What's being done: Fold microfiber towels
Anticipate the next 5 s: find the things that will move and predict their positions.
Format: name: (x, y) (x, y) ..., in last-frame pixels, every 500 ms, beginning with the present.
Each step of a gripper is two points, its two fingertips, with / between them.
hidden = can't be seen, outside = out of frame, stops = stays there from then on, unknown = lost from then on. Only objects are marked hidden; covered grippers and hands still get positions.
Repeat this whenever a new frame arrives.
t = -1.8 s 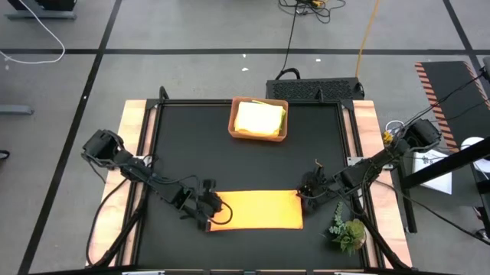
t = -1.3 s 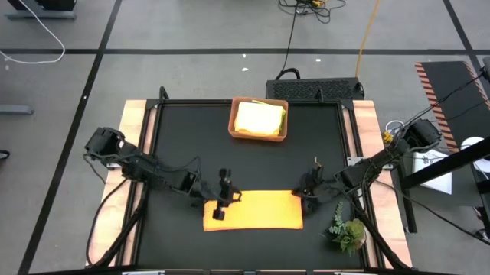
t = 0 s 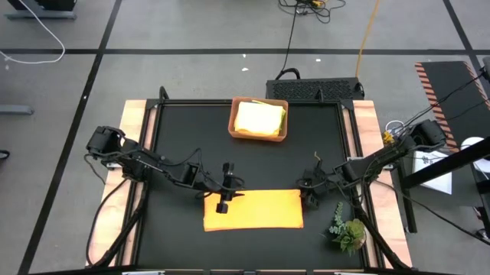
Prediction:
orange microfiber towel: (253, 210) (252, 210) (250, 211) (248, 211) (246, 211) (245, 211) (245, 211) (243, 210) stops
left gripper: (243, 196)/(245, 194) (243, 196)/(245, 194) (253, 199)/(255, 197) (265, 199)/(266, 195) (276, 199)/(277, 193) (279, 200)/(279, 197) (278, 197)/(279, 195) (275, 196)/(276, 195) (273, 197)/(274, 195) stops
right gripper: (299, 197)/(298, 189) (294, 199)/(295, 192) (285, 198)/(286, 196) (281, 197)/(281, 195) (277, 196)/(277, 194) (276, 196)/(276, 193) (279, 196)/(277, 191) (283, 197)/(281, 192) (283, 203)/(280, 193) (283, 209)/(279, 196) (279, 207)/(278, 198)

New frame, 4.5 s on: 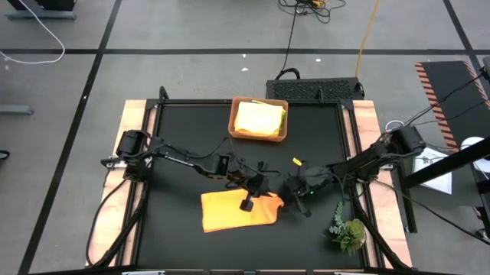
orange microfiber towel: (241, 210) (240, 210) (239, 209) (238, 209) (237, 210) (237, 211) (239, 217) (242, 223) (246, 231) (245, 224) (236, 202)
left gripper: (272, 197)/(273, 196) (271, 195)/(271, 193) (269, 194)/(269, 192) (266, 196)/(267, 195) (266, 198)/(266, 196) (265, 199)/(266, 198) (258, 210)/(259, 208) (252, 220)/(253, 218) (245, 225)/(246, 223) (245, 207)/(246, 205) (250, 177)/(251, 176)
right gripper: (283, 209)/(279, 196) (279, 207)/(278, 198) (277, 206)/(279, 199) (277, 208)/(277, 199) (274, 204)/(274, 198) (272, 199)/(272, 197) (272, 212)/(272, 210) (273, 225)/(272, 222) (274, 233)/(273, 231) (273, 218)/(272, 216) (269, 188)/(269, 186)

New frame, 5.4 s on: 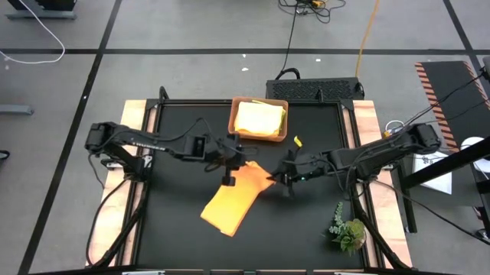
orange microfiber towel: (237, 198) (231, 203) (228, 205) (227, 205) (224, 207) stops
left gripper: (248, 166)/(249, 164) (235, 183)/(236, 181) (225, 189)/(226, 187) (219, 198)/(220, 196) (211, 207)/(212, 205) (211, 207)/(212, 206) (212, 204)/(213, 203) (213, 202)/(214, 201) stops
right gripper: (266, 180)/(266, 177) (258, 194)/(258, 192) (248, 201)/(248, 199) (242, 208)/(242, 207) (248, 222)/(246, 215) (247, 223)/(246, 216) (242, 225)/(241, 213) (236, 226)/(238, 210) (239, 213)/(241, 205) (244, 205)/(244, 203) (245, 209)/(245, 206)

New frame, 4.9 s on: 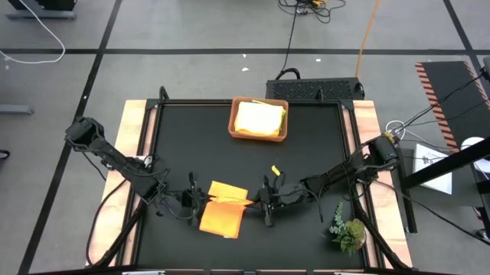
orange microfiber towel: (224, 209) (225, 211) (224, 215) (223, 217) stops
left gripper: (216, 198)/(217, 196) (213, 211)/(214, 209) (209, 223)/(210, 219) (203, 227)/(205, 221) (199, 227)/(201, 218) (203, 215)/(207, 204) (212, 196)/(216, 194) (207, 201)/(208, 197) (207, 202)/(208, 198) (208, 198)/(210, 195) (214, 196)/(215, 193)
right gripper: (246, 206)/(246, 204) (243, 218)/(243, 216) (245, 231)/(244, 227) (244, 231)/(242, 224) (240, 223)/(238, 212) (240, 204)/(237, 198) (241, 201)/(241, 193) (241, 202)/(240, 194) (237, 202)/(235, 193) (238, 203)/(238, 195) (237, 202)/(238, 199)

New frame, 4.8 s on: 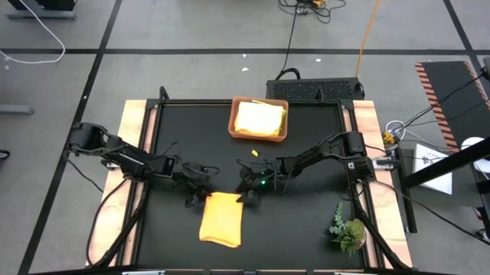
orange microfiber towel: (221, 219) (226, 218) (235, 198) (246, 164) (252, 137) (253, 127) (255, 121) (258, 116) (262, 114) stops
left gripper: (211, 197)/(212, 194) (218, 193)/(220, 191) (231, 177)/(232, 175) (240, 148)/(241, 146) (241, 123)/(241, 120) (240, 110)/(241, 108) (240, 102)/(241, 99) (241, 96)/(241, 93) (236, 96)/(235, 90) (232, 97)/(229, 91) (211, 119)/(209, 113)
right gripper: (237, 202)/(237, 199) (239, 202)/(240, 200) (246, 188)/(246, 186) (256, 161)/(256, 159) (262, 130)/(262, 128) (264, 114)/(264, 112) (264, 105)/(264, 103) (268, 103)/(268, 100) (276, 107)/(276, 103) (281, 109)/(282, 103) (295, 126)/(295, 120)

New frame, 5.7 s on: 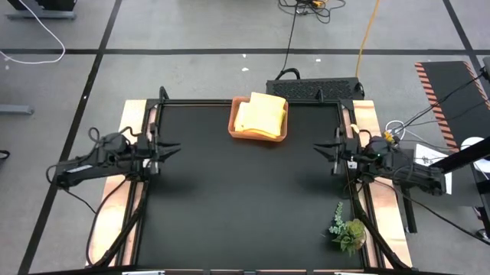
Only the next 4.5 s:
left gripper: (181, 149)/(181, 144) (192, 158)/(192, 153) stops
right gripper: (313, 148)/(313, 144) (307, 158)/(307, 154) stops

